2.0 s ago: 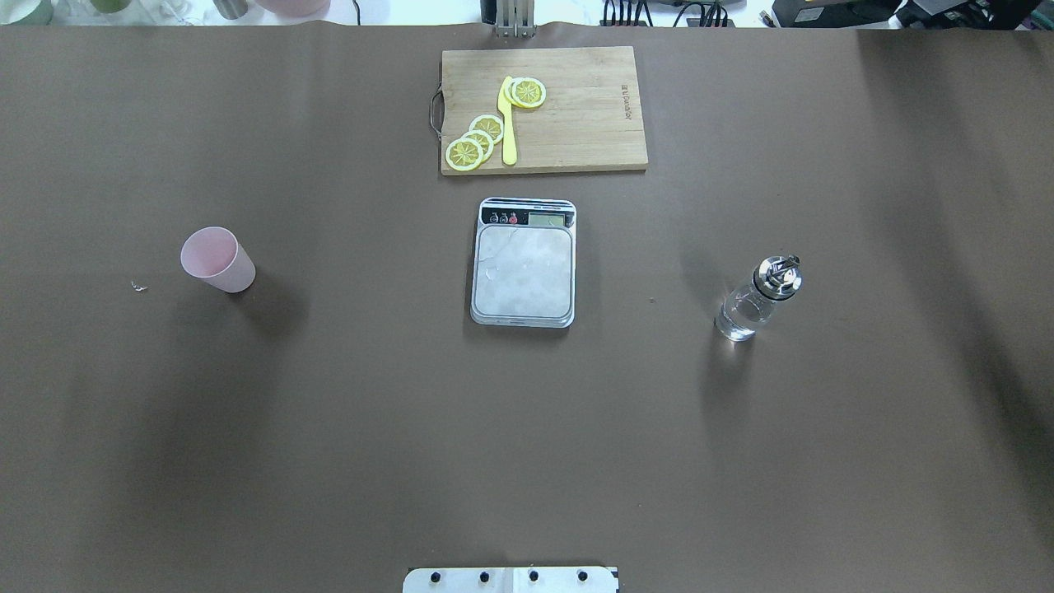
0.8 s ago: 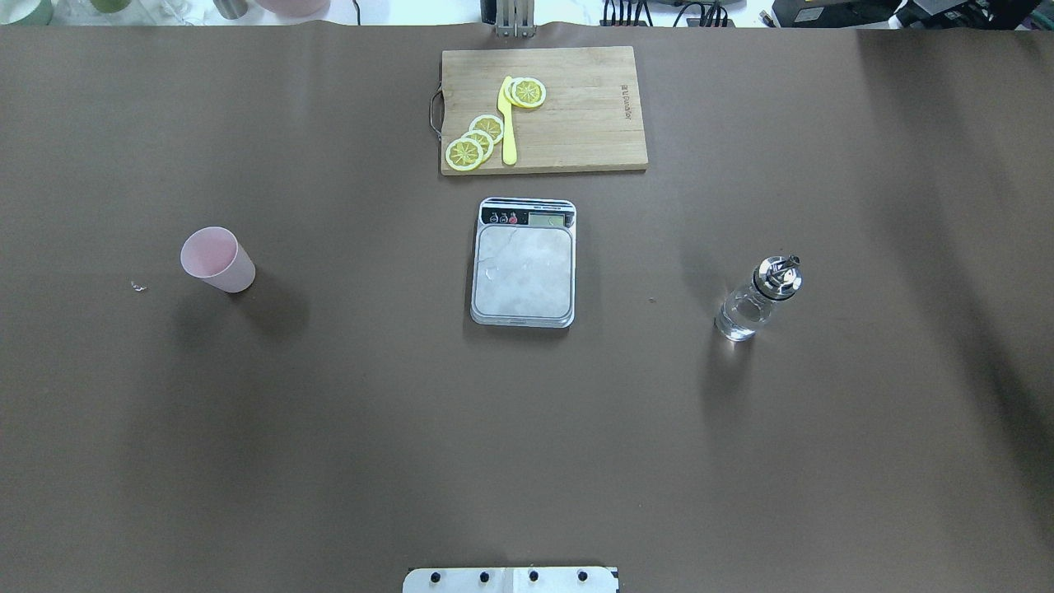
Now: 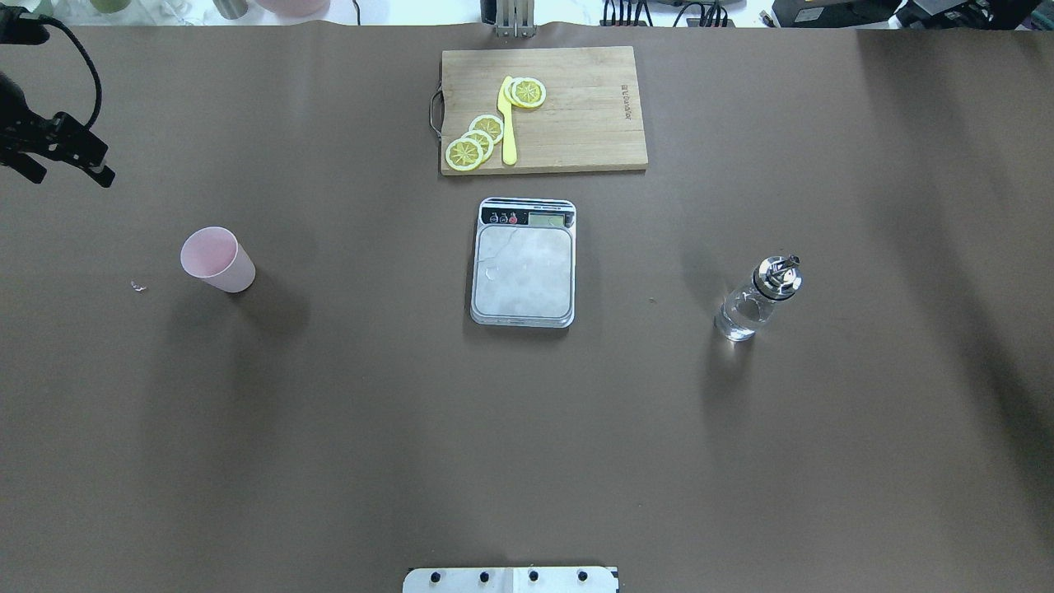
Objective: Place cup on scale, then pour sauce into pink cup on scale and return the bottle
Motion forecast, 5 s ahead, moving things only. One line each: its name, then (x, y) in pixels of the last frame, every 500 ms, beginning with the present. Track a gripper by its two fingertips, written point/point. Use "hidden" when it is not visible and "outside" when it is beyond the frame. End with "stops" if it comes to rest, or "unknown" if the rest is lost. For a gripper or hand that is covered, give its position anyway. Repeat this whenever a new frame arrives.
pink plastic cup: (217, 260) (217, 260) (217, 260) (217, 260) (217, 260) (217, 260) (217, 260) (217, 260) (221, 259) (237, 249) (276, 218)
robot's left gripper: (46, 180)/(110, 184) (84, 214)/(147, 216) (112, 229)/(174, 228) (141, 242)/(203, 238) (158, 247)/(202, 244) (162, 247)/(203, 245) (174, 252)/(210, 250) (180, 257)/(209, 255) (189, 259)/(206, 258) (200, 256)/(202, 255) (240, 224)/(242, 224)

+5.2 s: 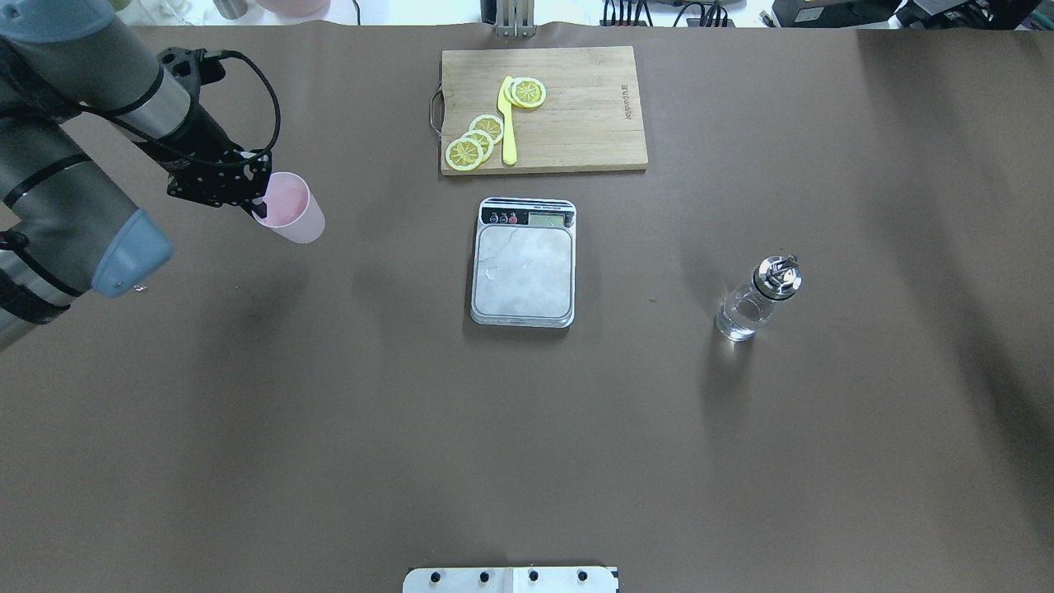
pink plastic cup: (290, 208) (355, 207) (420, 206) (453, 218) (486, 229) (519, 240) (528, 250) stops
robot's left gripper: (262, 213)/(264, 212) (333, 202)/(335, 201) (392, 215)/(394, 214) (436, 237)/(438, 237) (471, 237)/(474, 236) (491, 243)/(493, 242) (500, 253)/(502, 252) (499, 255)/(504, 254) (477, 254)/(515, 247) (436, 255)/(499, 244) (372, 232)/(439, 224)
robot's right gripper: outside outside outside outside outside outside outside outside outside outside (1032, 177)/outside

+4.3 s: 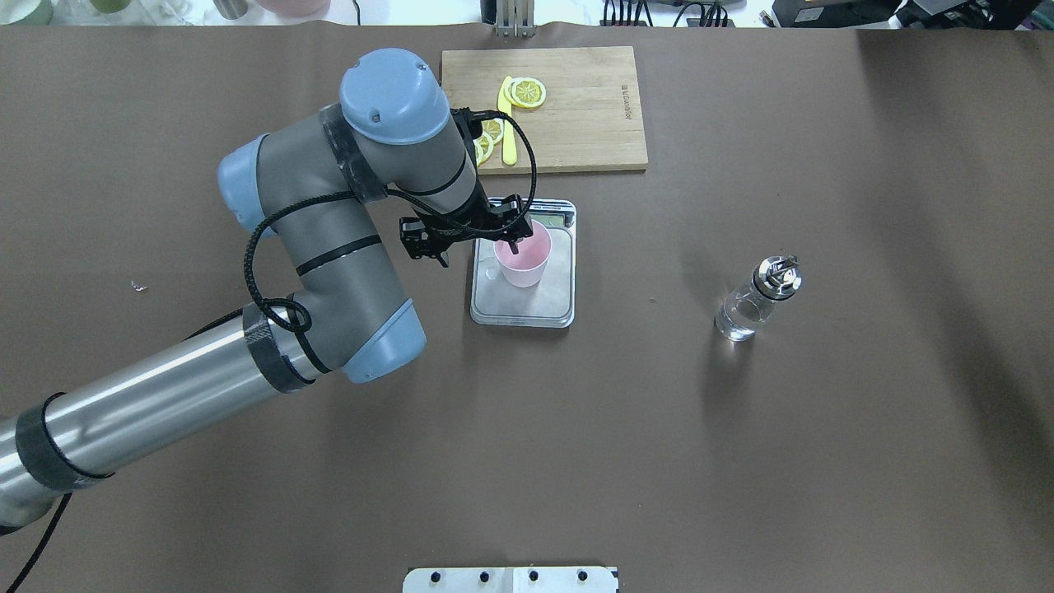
robot's left gripper: (448, 256)/(511, 245) (400, 240)/(466, 231) (299, 213)/(367, 206) (177, 173)/(244, 165) (111, 170)/(177, 164) (94, 171)/(161, 165) stops
robot's right gripper: outside (1045, 184)/outside (1006, 156)/outside (1019, 190)/outside (1022, 227)/outside (1013, 259)/(1050, 216) (944, 276)/(980, 233) (884, 289)/(922, 248) (813, 321)/(852, 279) (751, 354)/(788, 310) (745, 349)/(784, 306)

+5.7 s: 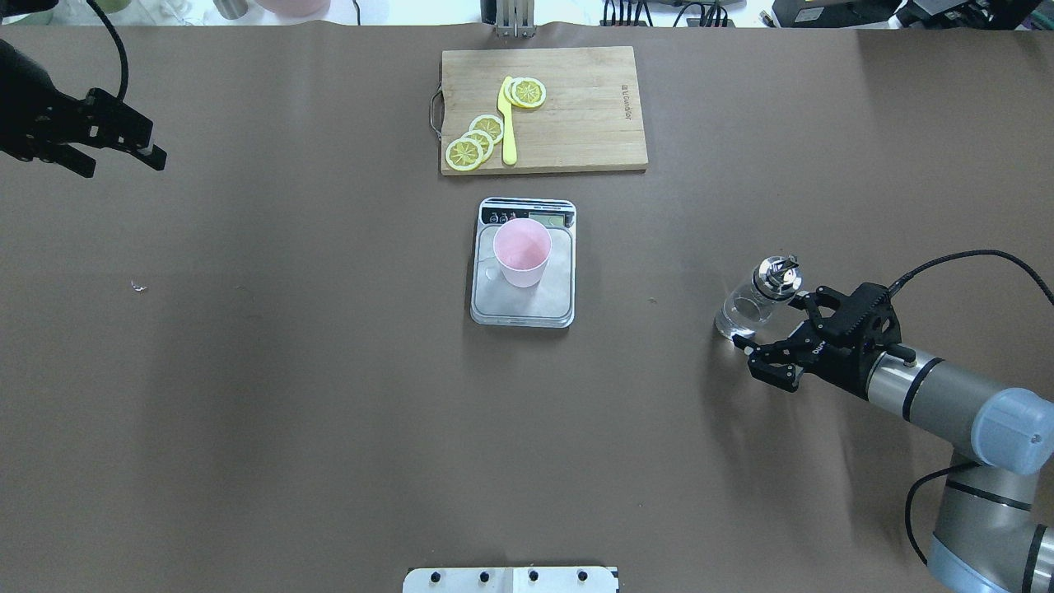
robot's right gripper: (733, 336)/(774, 295) (722, 333)/(762, 292) (722, 333)/(761, 293) (719, 330)/(757, 291) (726, 328)/(762, 289) (720, 321)/(756, 283) (720, 319)/(757, 282) (714, 314)/(749, 278) (711, 307)/(744, 275) (713, 300)/(742, 273) (713, 287)/(743, 260)

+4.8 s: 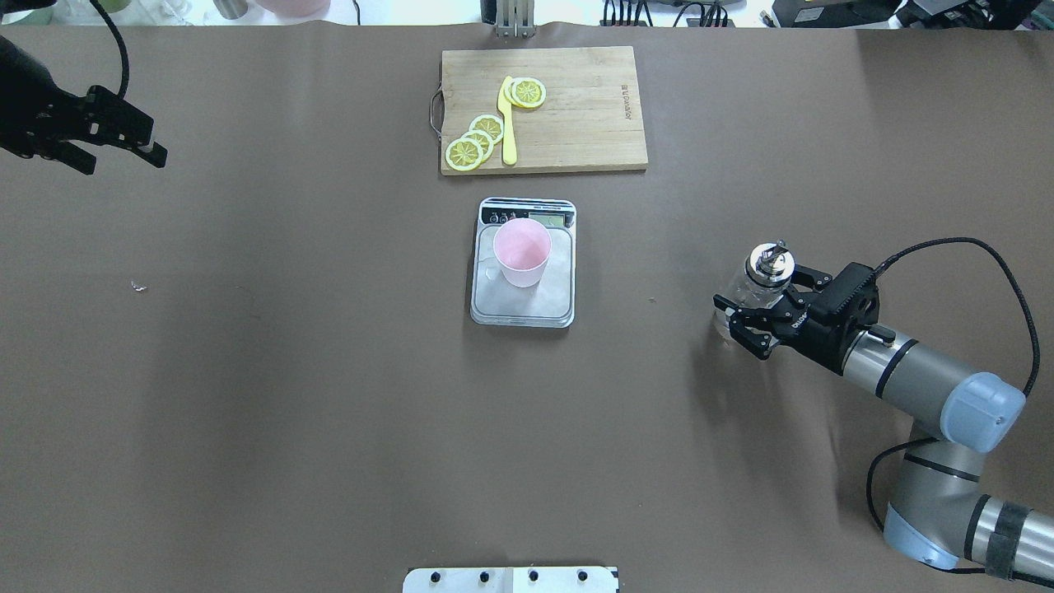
glass bottle with metal spout: (753, 288) (759, 269) (758, 234) (756, 196) (699, 188) (668, 189) (665, 194) (663, 200) (657, 203) (645, 204) (642, 199)
robot's left gripper: (95, 166)/(161, 160) (91, 166)/(158, 159) (37, 166)/(103, 168) outside/(13, 186) outside outside outside stops
robot's right gripper: (714, 295)/(742, 268) (715, 276)/(745, 249) (727, 236)/(760, 208) (723, 207)/(758, 174) (691, 193)/(724, 154) (658, 214)/(685, 172) (664, 217)/(685, 173) (662, 215)/(678, 171) (651, 215)/(665, 171) (643, 212)/(655, 169) (646, 206)/(655, 164)

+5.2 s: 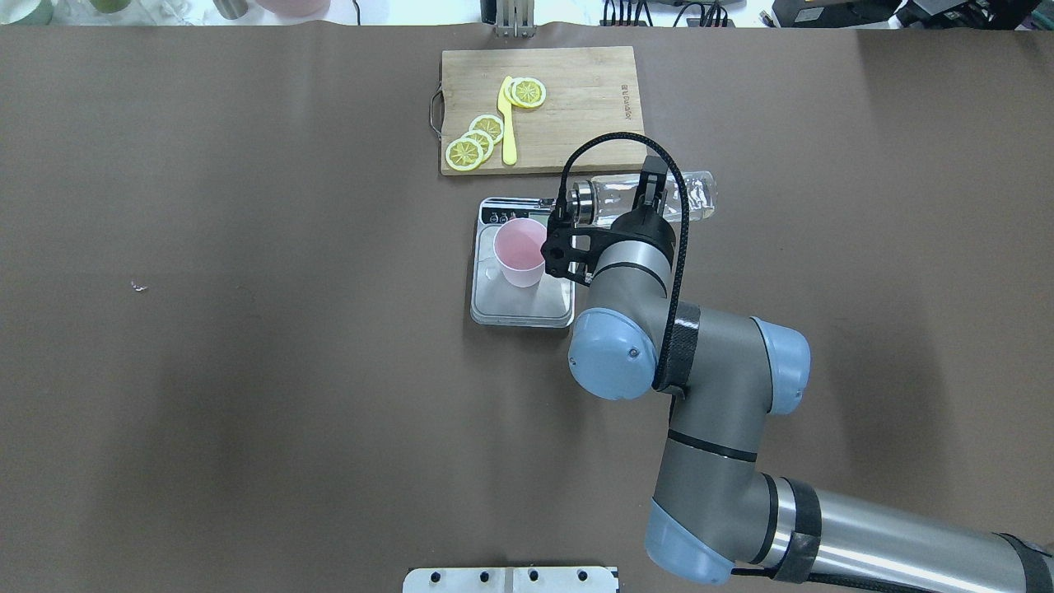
glass bottle with metal spout: (641, 198) (643, 197) (645, 196) (638, 192) (636, 190) (644, 186) (661, 179) (677, 172) (709, 174) (760, 189) (789, 214)
robot's right gripper: (649, 205)/(657, 163) (655, 204)/(661, 162) (656, 202)/(660, 160) (650, 197)/(653, 155) (646, 195)/(650, 153) (641, 192)/(649, 147) (635, 191)/(655, 146) (636, 197)/(670, 159) (684, 188)/(726, 160) (723, 206)/(763, 184) (749, 228)/(785, 209)

